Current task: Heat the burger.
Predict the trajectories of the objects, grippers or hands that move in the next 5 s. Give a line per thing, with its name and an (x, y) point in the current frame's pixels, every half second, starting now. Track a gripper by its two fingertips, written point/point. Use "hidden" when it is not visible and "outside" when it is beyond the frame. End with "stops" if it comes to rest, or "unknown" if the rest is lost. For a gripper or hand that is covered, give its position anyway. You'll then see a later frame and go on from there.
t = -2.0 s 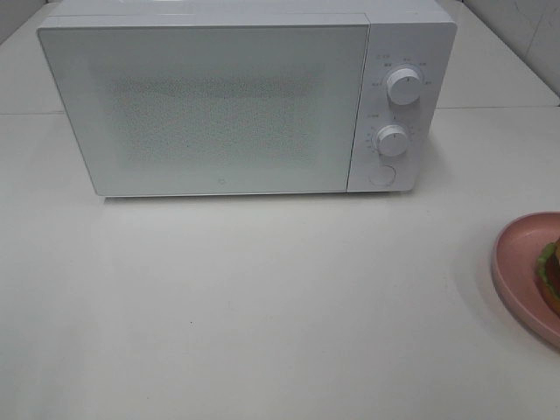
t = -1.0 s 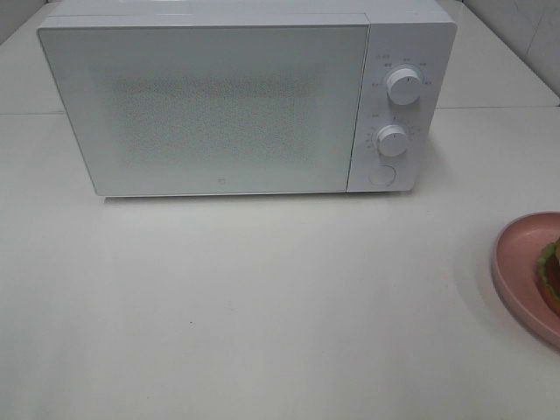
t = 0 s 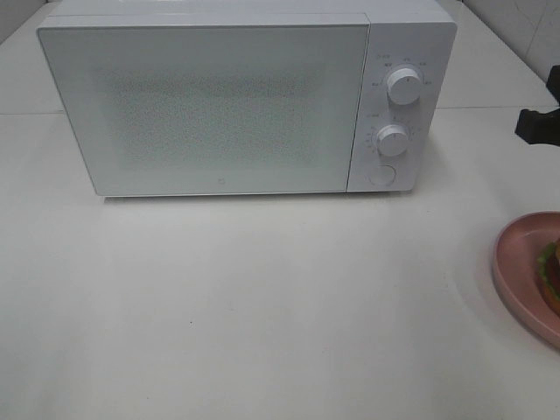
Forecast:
white microwave door: (213, 110) (213, 110) (213, 110) (213, 110) (213, 110) (213, 110) (213, 110) (213, 110) (213, 110) (213, 110) (201, 141)
black robot gripper: (558, 179)/(558, 183) (491, 169)/(492, 174) (427, 161)/(429, 167) (381, 167)/(382, 173) (382, 174)/(382, 179) (386, 172)/(387, 178) (380, 173)/(381, 178) (377, 172)/(378, 177) stops

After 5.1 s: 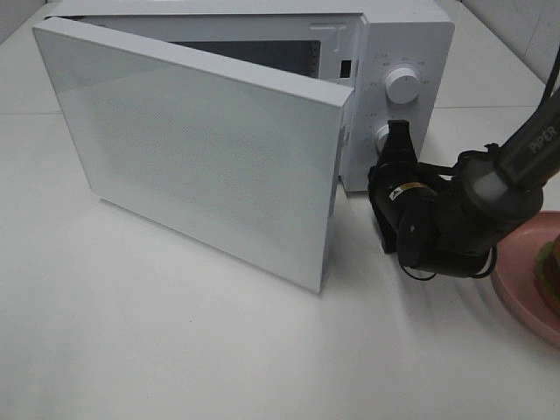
white microwave door: (198, 149) (154, 182) (132, 192) stops
black robot gripper: (376, 169)/(377, 174) (376, 169)/(377, 174) (371, 169)/(372, 175) (369, 172)/(369, 178) (386, 187)/(388, 193) (407, 218)/(423, 224) (428, 253)/(475, 256) (438, 275)/(524, 269) (451, 279)/(508, 273) (473, 287)/(533, 285) (479, 295)/(534, 292)

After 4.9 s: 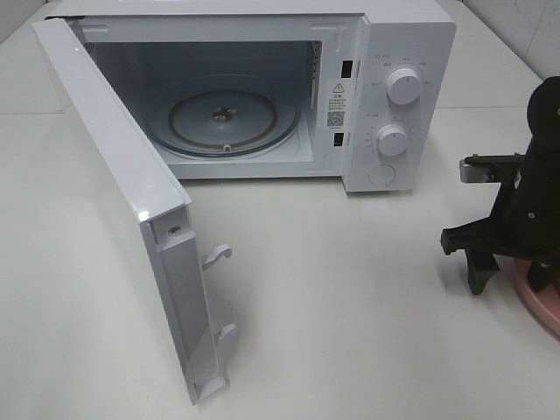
pink plate: (558, 280) (558, 280) (558, 280) (558, 280) (556, 276) (526, 259) (467, 252) (433, 254) (363, 233) (293, 212) (260, 204)
burger: hidden hidden hidden hidden (557, 252) (531, 232) (471, 216) (438, 215) (368, 194) (299, 174) (264, 168)
black robot gripper: (476, 294)/(535, 291) (492, 297)/(530, 292) (495, 301)/(524, 294) (498, 304)/(517, 296) (498, 307)/(509, 299) (484, 313)/(491, 303) (454, 315)/(457, 304) (431, 315)/(434, 304) (386, 287)/(388, 277) (341, 260)/(342, 250) (316, 247)/(317, 237)

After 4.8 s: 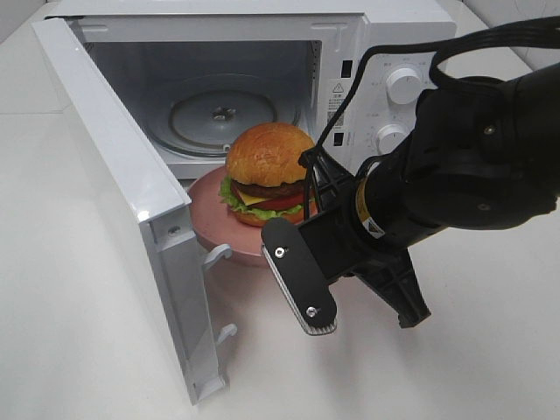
pink plate: (268, 213) (249, 189) (229, 169) (211, 151) (201, 134) (198, 129) (202, 129) (199, 112) (199, 110) (200, 114) (200, 115)
burger: (271, 176) (253, 156) (231, 137) (210, 119) (196, 104) (192, 98) (197, 99) (195, 86) (198, 83) stops
black robot gripper: (326, 257)/(326, 248) (301, 230)/(302, 221) (277, 207)/(278, 198) (255, 184)/(256, 176) (241, 164)/(242, 156) (235, 157)/(235, 150) (240, 157)/(241, 149) (229, 138)/(230, 130) (232, 136)/(233, 128) (233, 142)/(234, 127) (240, 145)/(242, 122)

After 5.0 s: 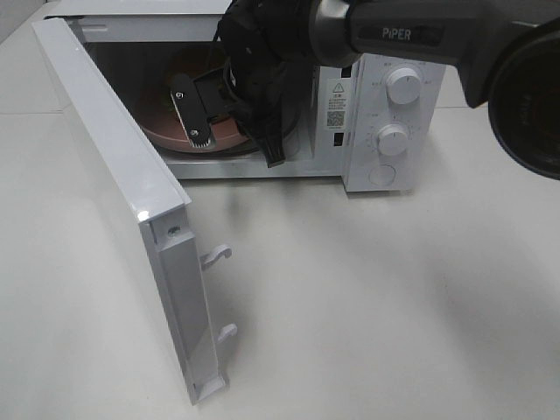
black robot gripper: (240, 145)/(242, 122) (240, 145)/(242, 122) (245, 146)/(247, 123) (249, 156)/(248, 131) (254, 165)/(250, 139) (262, 167)/(258, 145) (284, 171)/(280, 151) (329, 193)/(324, 171) (380, 218)/(375, 193) (449, 252)/(446, 223) (474, 265)/(473, 235)

